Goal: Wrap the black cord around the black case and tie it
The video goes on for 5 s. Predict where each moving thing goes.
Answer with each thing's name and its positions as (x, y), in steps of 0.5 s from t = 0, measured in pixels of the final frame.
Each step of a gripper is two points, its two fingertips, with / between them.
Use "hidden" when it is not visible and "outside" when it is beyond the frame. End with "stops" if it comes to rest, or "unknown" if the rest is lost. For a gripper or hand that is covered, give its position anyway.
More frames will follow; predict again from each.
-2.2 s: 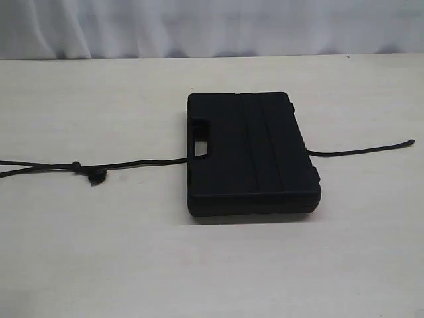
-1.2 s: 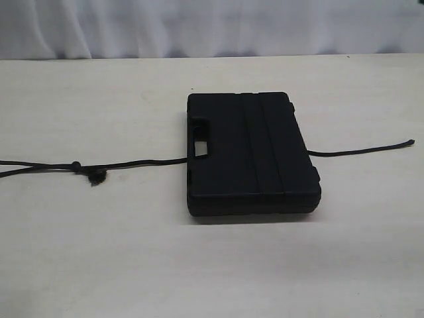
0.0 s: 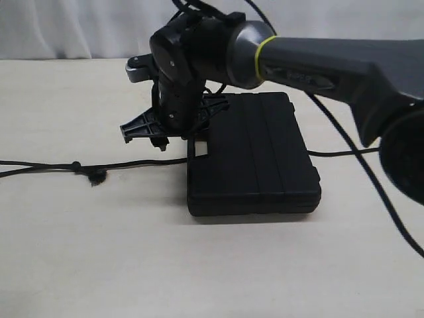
black plastic case: (252, 155) (252, 155) (251, 155) (253, 151) (267, 138) (299, 120) (330, 105) (335, 105) stops
robot's right gripper: (163, 144)/(190, 135) (183, 152)/(206, 142) (181, 158)/(202, 148) (190, 156)/(199, 152) (204, 120)/(216, 115) (271, 66)/(286, 64) (328, 55)/(343, 54) (339, 55)/(354, 53) (336, 55)/(351, 53) stops

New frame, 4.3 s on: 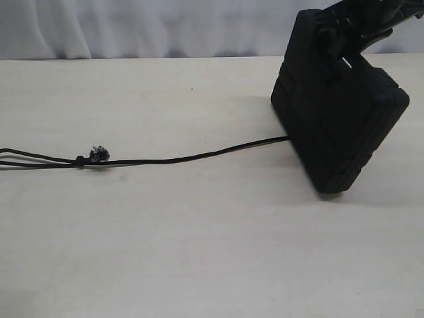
black cord with loop: (181, 160) (181, 160) (181, 160) (181, 160) (181, 160) (181, 160) (181, 160) (189, 171) (206, 169) (209, 180) (199, 182)
robot's left gripper: outside outside outside outside outside (62, 135)/(67, 150) (83, 141)/(82, 172) (87, 166)/(87, 172) (157, 124)/(162, 122) (152, 130)/(172, 139) (112, 154)/(97, 177)

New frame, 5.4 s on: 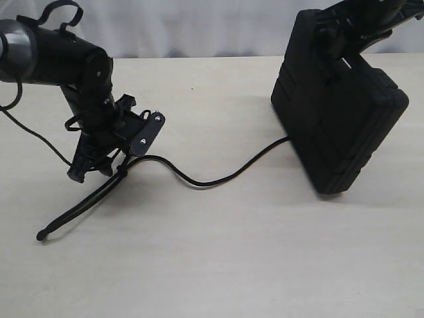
black plastic case: (336, 105) (336, 105) (336, 105) (336, 105) (336, 105) (336, 105) (336, 105) (332, 105) (328, 104) stops
black cord with loop: (199, 182) (199, 182) (212, 184) (213, 181) (213, 181) (220, 176) (239, 160) (249, 138) (258, 119) stops
robot's left gripper: (122, 150)/(105, 174) (88, 167)/(87, 169) (124, 219)/(124, 219) (208, 182)/(202, 201) (143, 191)/(123, 214) (160, 198)/(141, 223) (163, 184)/(162, 189) (209, 91)/(212, 95) (215, 102)/(219, 105) (221, 100)/(224, 103) (215, 119)/(219, 123)
robot's right gripper: (334, 57)/(348, 54) (334, 57)/(348, 54) (334, 57)/(348, 54) (334, 57)/(348, 54) (334, 57)/(348, 54) (334, 57)/(348, 54) (334, 57)/(348, 54) (331, 57)/(345, 55) (315, 57)/(328, 56) stops

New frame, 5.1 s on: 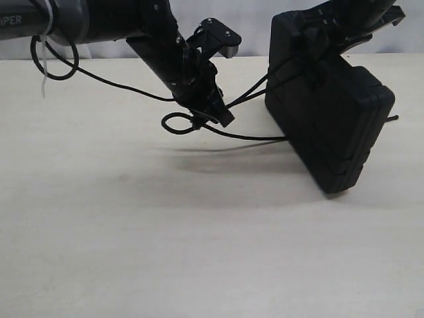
black cord with loop: (260, 121) (272, 114) (285, 107) (290, 104) stops
robot's left gripper: (217, 116)/(220, 120) (237, 103)/(240, 107) (283, 80)/(287, 84) (305, 73)/(311, 81) (263, 78)/(270, 108) (258, 101)/(259, 102) (285, 85)/(285, 86) (281, 101)/(282, 102) (287, 97)/(287, 98) (289, 93)/(289, 94) (295, 88)/(296, 89)
robot's right gripper: (312, 58)/(325, 57) (306, 58)/(319, 57) (303, 61)/(315, 61) (308, 61)/(321, 60) (305, 61)/(317, 61) (304, 61)/(317, 60) (306, 60)/(319, 59) (308, 62)/(325, 60) (310, 57)/(327, 55) (307, 52)/(325, 49) (305, 49)/(323, 47)

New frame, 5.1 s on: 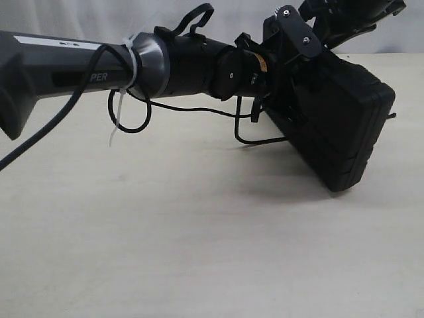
black plastic case: (325, 105) (328, 104) (332, 104) (334, 102) (333, 102) (328, 104) (323, 104) (318, 104) (292, 112) (235, 131) (235, 131)
black cord with loop: (291, 106) (292, 106) (294, 107) (295, 106) (295, 106) (296, 106) (301, 107) (306, 108) (291, 113) (246, 123) (250, 123)
robot's left gripper: (296, 86)/(297, 87) (299, 84)/(300, 85) (305, 89)/(305, 90) (308, 81)/(309, 82) (307, 83)/(308, 84) (309, 80)/(309, 81) (300, 65)/(319, 90) (283, 63)/(300, 94) (221, 65)/(234, 95) (184, 50)/(198, 80) (199, 70)/(216, 96)
robot's right gripper: (305, 49)/(323, 47) (301, 50)/(318, 48) (299, 54)/(327, 50) (344, 8)/outside (394, 61)/(397, 60) (367, 70)/(370, 69) (354, 71)/(356, 70) (348, 66)/(351, 66) (319, 67)/(321, 67) (299, 76)/(301, 76) (342, 78)/(345, 78)

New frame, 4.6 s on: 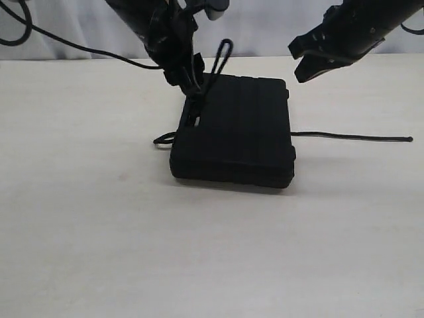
black cord with loop: (248, 123) (250, 123) (252, 123) (254, 123) (256, 124) (259, 124) (263, 125) (265, 126) (265, 126) (262, 125) (255, 123)
robot's left gripper: (187, 58)/(199, 88) (201, 68)/(218, 93) (210, 75)/(224, 101) (233, 74)/(233, 75) (236, 93)/(236, 95) (261, 93)/(262, 116) (226, 56)/(238, 90) (202, 40)/(220, 71) (198, 52)/(215, 83) (175, 65)/(186, 82) (172, 71)/(178, 80)
robot's right gripper: (299, 77)/(301, 77) (349, 77)/(354, 76) (356, 94)/(373, 94) (353, 104)/(369, 105) (352, 121)/(368, 122) (349, 122)/(371, 123) (390, 145)/(411, 159) (366, 118)/(375, 130) (381, 119)/(392, 129) (364, 108)/(372, 115) (318, 102)/(319, 103)

